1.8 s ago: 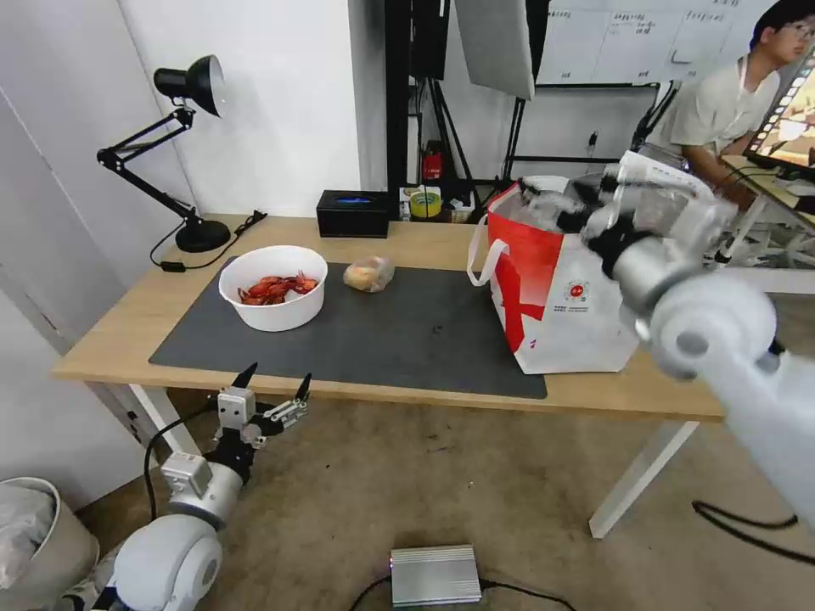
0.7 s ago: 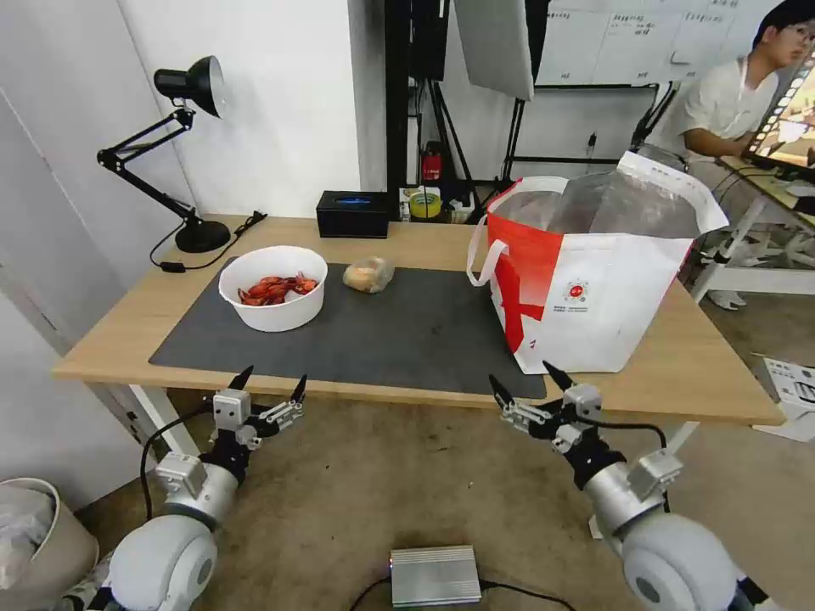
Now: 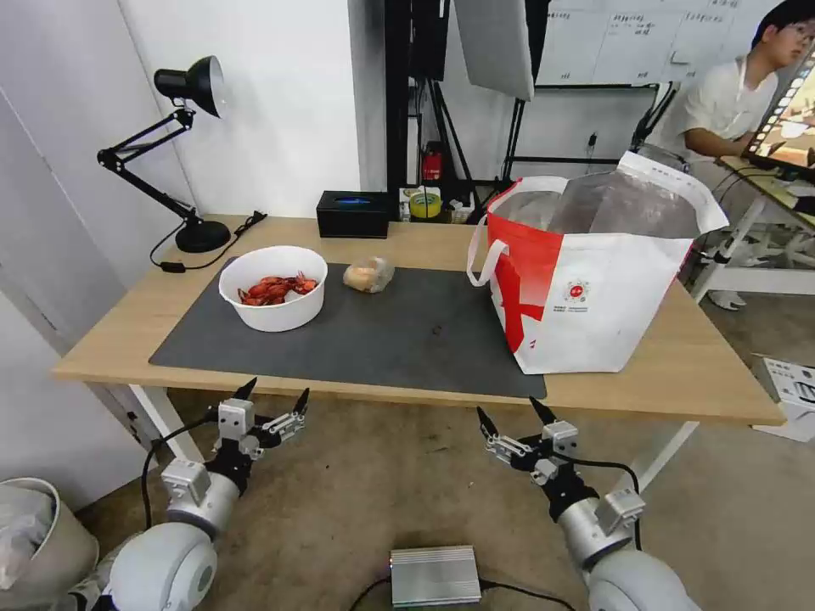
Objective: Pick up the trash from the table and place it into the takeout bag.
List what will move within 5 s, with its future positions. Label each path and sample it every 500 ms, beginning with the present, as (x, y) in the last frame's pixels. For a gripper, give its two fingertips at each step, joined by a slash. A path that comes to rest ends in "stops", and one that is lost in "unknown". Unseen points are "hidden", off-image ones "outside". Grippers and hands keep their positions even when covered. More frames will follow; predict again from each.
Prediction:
robot's left gripper: (253, 381)/(308, 390) (253, 382)/(308, 391) (252, 383)/(307, 392) (241, 383)/(296, 391) (233, 388)/(290, 395) (230, 387)/(288, 394) (235, 390)/(292, 397) (233, 391)/(291, 398) (229, 391)/(287, 398) stops
robot's right gripper: (530, 401)/(479, 411) (526, 379)/(475, 389) (458, 288)/(414, 298) (414, 264)/(374, 271) (390, 249)/(352, 257) (380, 252)/(342, 263) (383, 259)/(347, 272) (382, 269)/(348, 282) (370, 277)/(356, 282) (371, 271)/(371, 272) (387, 260)/(387, 260)

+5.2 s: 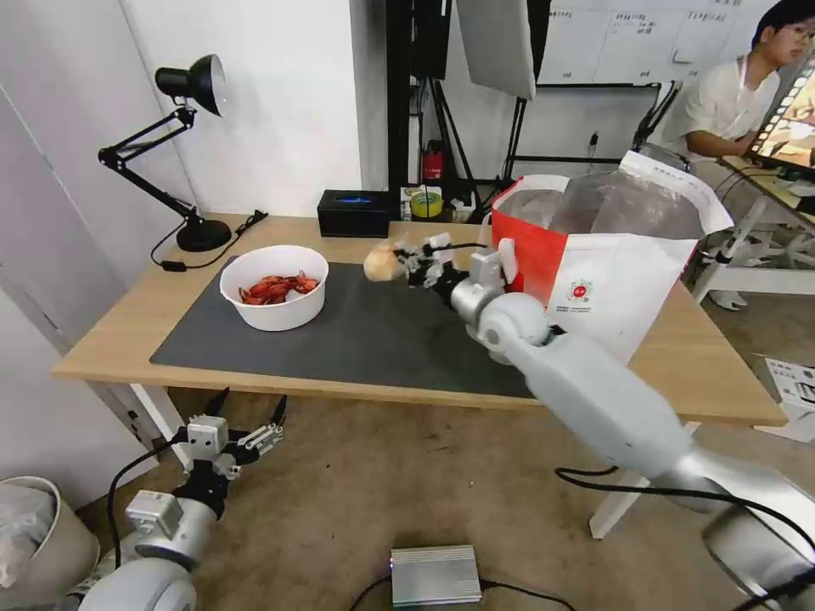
bread roll in plastic wrap: (386, 260) (434, 242) (525, 198) (614, 178) (628, 211) (629, 223) hidden hidden hidden hidden hidden
robot's left gripper: (225, 392)/(285, 398) (230, 390)/(292, 398) (240, 388)/(301, 397) (250, 387)/(309, 396) (250, 387)/(308, 396) (250, 387)/(308, 396) (250, 388)/(308, 397) (248, 386)/(307, 395) stops
robot's right gripper: (392, 253)/(392, 253) (448, 220)/(448, 220) (533, 168)/(533, 168) (638, 142)/(638, 142) (643, 189)/(643, 189) (649, 207)/(646, 206) (659, 208)/(625, 198) (637, 178)/(585, 163) (601, 171)/(550, 176) (570, 271)/(514, 283) (576, 347)/(518, 355)

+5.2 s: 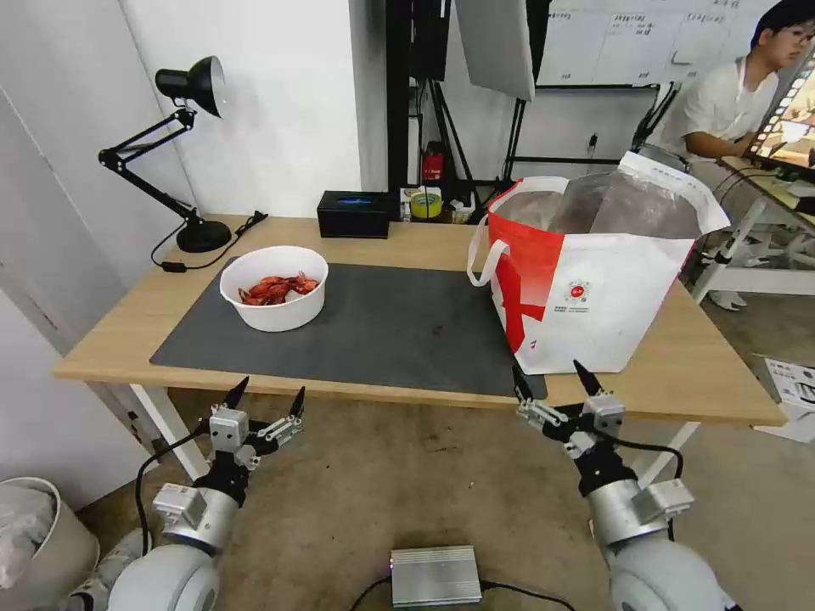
white bowl of crayfish: (274, 288) (274, 288) (274, 288) (274, 288) (274, 288) (274, 288) (274, 288) (274, 288) (276, 291) (278, 296) (292, 258)
robot's left gripper: (246, 381)/(304, 390) (244, 381)/(303, 390) (231, 359)/(290, 367) (178, 283)/(236, 283) (161, 288)/(211, 278) (194, 290)/(236, 273) (211, 288)/(252, 273) (213, 299)/(256, 287) (222, 298)/(252, 291) (236, 294)/(241, 293) (243, 276)/(243, 276)
robot's right gripper: (574, 363)/(515, 370) (574, 379)/(514, 386) stops

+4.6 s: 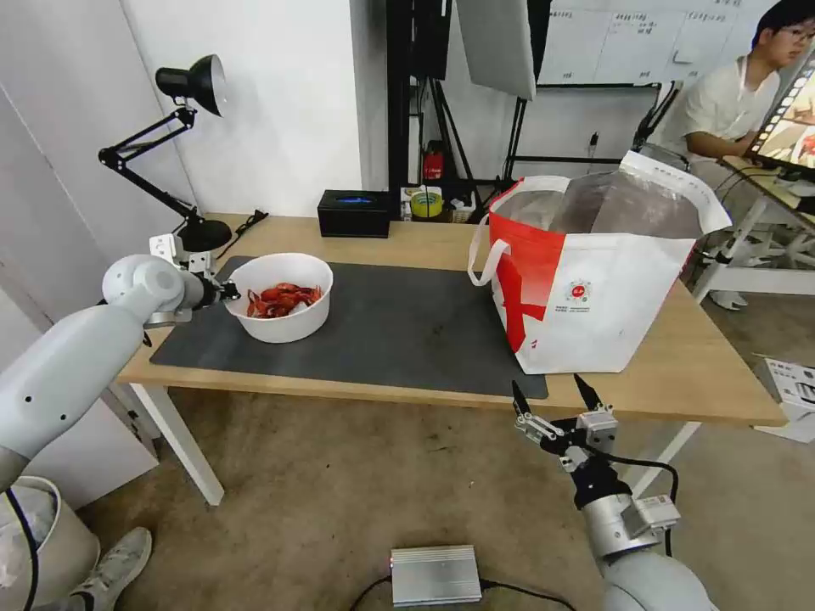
white bowl of crayfish: (279, 297) (295, 249) (321, 192) (407, 145) (460, 120) (507, 131) (556, 150) (594, 168) (592, 183) hidden hidden
robot's left gripper: (238, 294)/(238, 294) (247, 265)/(247, 265) (270, 170)/(270, 170) (354, 126)/(354, 126) (400, 100)/(400, 100) (470, 87)/(470, 87) (530, 113)/(531, 113) (533, 150)/(533, 150) (529, 161)/(530, 161) (535, 177)/(535, 177) (530, 176)/(551, 178)

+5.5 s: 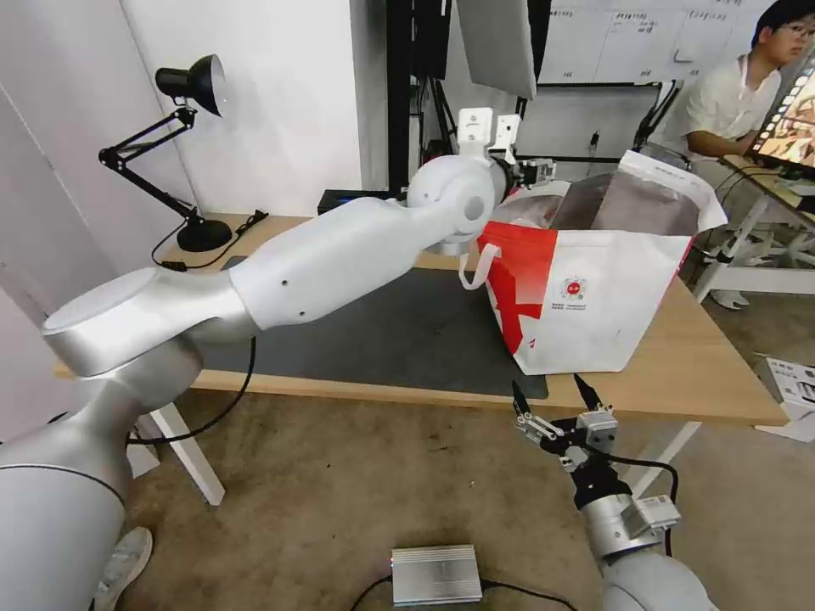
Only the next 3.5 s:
robot's left gripper: (500, 162)/(553, 163) (423, 146)/(482, 158) (300, 218)/(355, 225) (246, 273)/(303, 279) (230, 324)/(288, 323) (208, 354)/(267, 349) (224, 359)/(281, 360) (228, 358)/(285, 360)

